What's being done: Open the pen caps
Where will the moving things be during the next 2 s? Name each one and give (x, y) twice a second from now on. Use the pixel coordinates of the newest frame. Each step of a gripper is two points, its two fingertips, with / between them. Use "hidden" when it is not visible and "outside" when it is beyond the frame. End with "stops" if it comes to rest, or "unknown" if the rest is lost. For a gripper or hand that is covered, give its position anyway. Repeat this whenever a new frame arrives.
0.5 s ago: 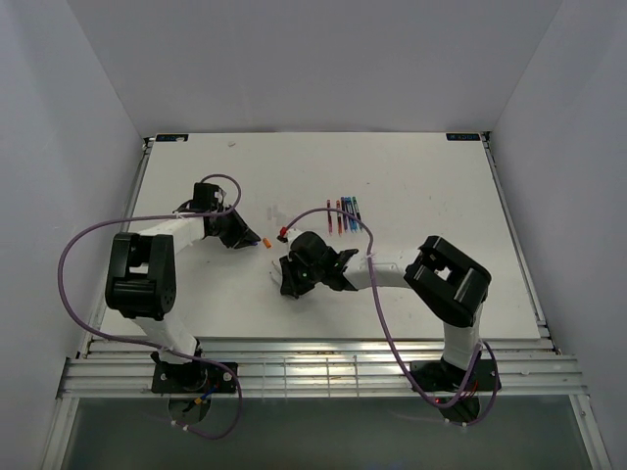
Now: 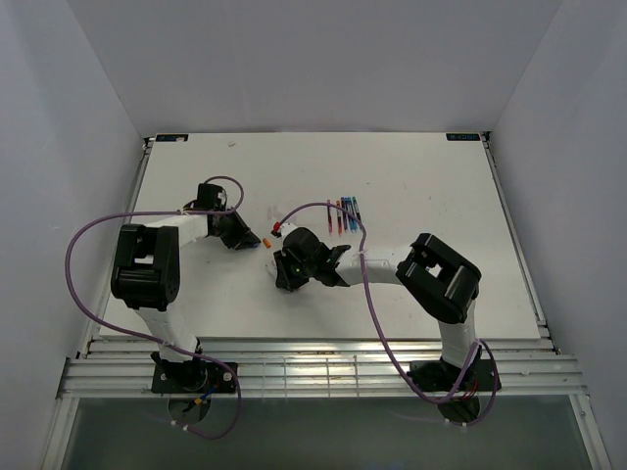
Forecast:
robot's right gripper: (278, 284)/(280, 283) (279, 282)/(281, 281) (278, 282)/(281, 281) (278, 281)/(283, 279) (285, 278)/(297, 272)

